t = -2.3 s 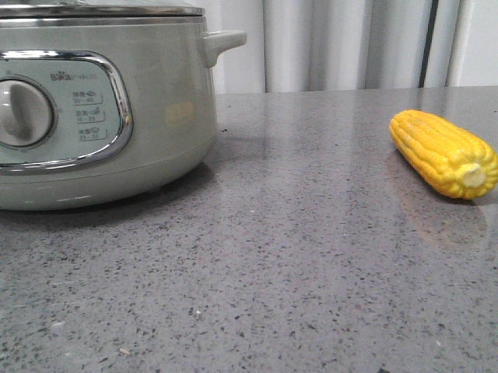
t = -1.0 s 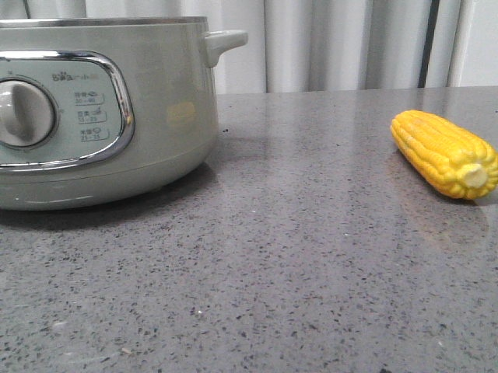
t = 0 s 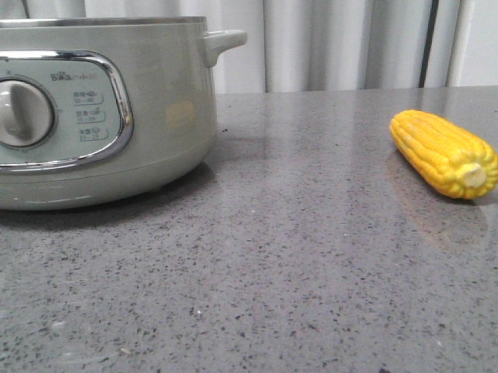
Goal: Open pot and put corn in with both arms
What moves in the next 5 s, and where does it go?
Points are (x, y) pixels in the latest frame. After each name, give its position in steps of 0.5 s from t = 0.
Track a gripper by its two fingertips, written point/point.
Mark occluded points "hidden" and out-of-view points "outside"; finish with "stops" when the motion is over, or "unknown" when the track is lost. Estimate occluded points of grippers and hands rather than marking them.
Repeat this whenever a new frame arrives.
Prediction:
yellow corn cob: (444, 154) (444, 154) (444, 154) (444, 154) (447, 131) hidden hidden hidden hidden hidden hidden
right gripper: outside outside outside (435, 100)/(496, 89) (442, 123)/(480, 111) outside outside (128, 8)/(138, 0) outside outside outside

